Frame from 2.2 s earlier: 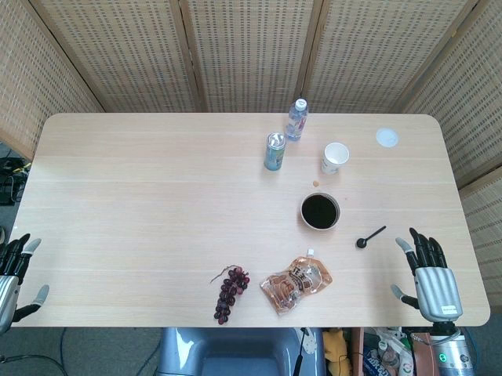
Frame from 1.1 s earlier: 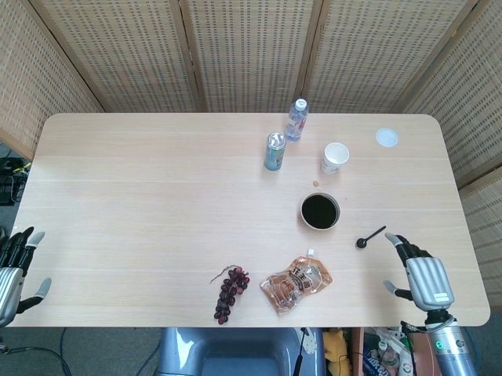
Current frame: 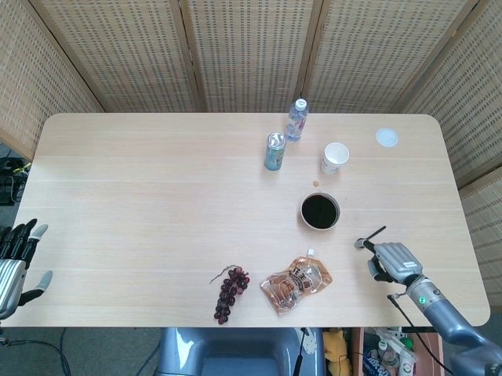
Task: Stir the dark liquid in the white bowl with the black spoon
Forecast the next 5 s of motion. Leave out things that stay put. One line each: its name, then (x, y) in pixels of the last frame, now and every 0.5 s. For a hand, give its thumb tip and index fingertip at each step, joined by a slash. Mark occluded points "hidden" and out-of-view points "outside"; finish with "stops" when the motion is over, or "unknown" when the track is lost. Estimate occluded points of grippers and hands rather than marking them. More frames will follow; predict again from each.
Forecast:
black spoon: (369, 238) (369, 238) (369, 238) (360, 233) (359, 244) (359, 245) stops
left robot hand: (50, 273)/(46, 226) (50, 273)/(46, 227) (49, 274)/(45, 228) (49, 276)/(45, 229) (51, 274)/(47, 228) (50, 275)/(45, 229) (48, 277)/(43, 231) (46, 277)/(42, 231) (46, 277)/(42, 231) (43, 277)/(38, 231) (40, 279)/(35, 233)
right robot hand: (370, 263)/(356, 245) (373, 258)/(360, 243) (370, 257)/(358, 244) (369, 258)/(358, 245) (385, 258)/(374, 245) (376, 256)/(365, 243) (366, 256)/(355, 242) (363, 257)/(351, 243) (361, 259)/(351, 245) (356, 266)/(351, 249) (349, 259)/(347, 249)

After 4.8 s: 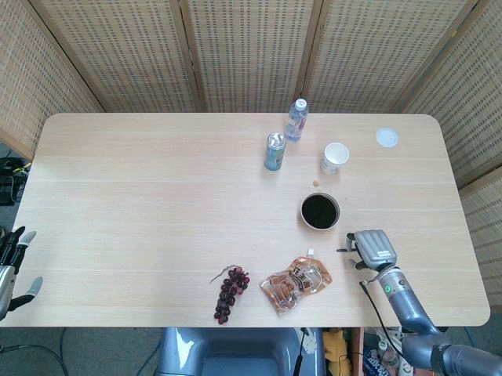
black spoon: (358, 249) (358, 249) (358, 249) (358, 249) (358, 249) (358, 249) (358, 248) (357, 248) (350, 247) (334, 230) (321, 214)
right robot hand: (351, 261)/(349, 250) (346, 255)/(344, 248) (347, 254)/(346, 248) (347, 254)/(346, 248) (346, 254)/(345, 248) (346, 254)/(345, 248) (345, 253)/(344, 248) (345, 254)/(344, 247) (339, 250)/(337, 243) (323, 229)/(322, 222) (310, 211)/(309, 204)

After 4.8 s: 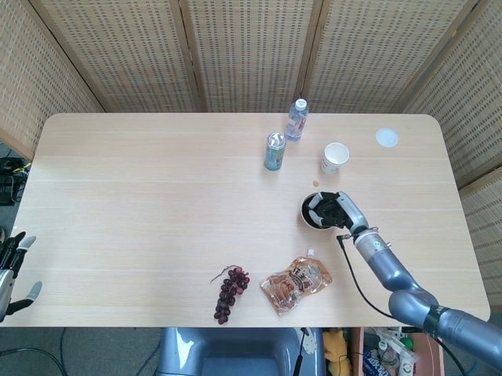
black spoon: (322, 216) (319, 212) (317, 209) (319, 211) (311, 213) (313, 214) (309, 210) (313, 212) (313, 207) (310, 210) (315, 207)
right robot hand: (311, 212)/(311, 205) (308, 209)/(308, 203) (307, 207)/(306, 202) (309, 209)/(309, 204) (300, 212)/(298, 206) (302, 214)/(300, 208) (298, 210)/(296, 205) (302, 212)/(300, 206) (302, 206)/(300, 201) (299, 210)/(297, 205) (305, 206)/(303, 200)

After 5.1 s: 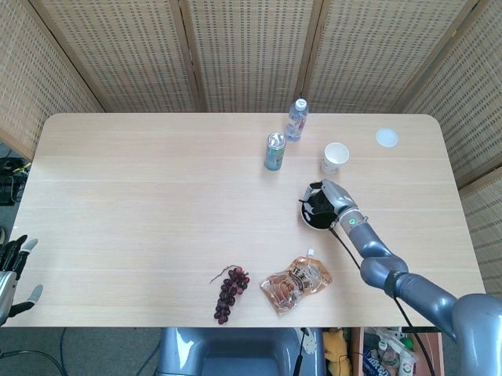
black spoon: (316, 206) (315, 211) (315, 208) (315, 212) (315, 207) (318, 213) (317, 219) stops
right robot hand: (306, 204)/(304, 199) (304, 211)/(303, 205) (303, 207)/(302, 202) (303, 212)/(303, 207) (304, 207)/(303, 201) (307, 211)/(307, 205) (306, 222)/(307, 208) (307, 217)/(309, 200) (336, 211)/(340, 193) (376, 233)/(380, 210) (392, 258)/(394, 230)

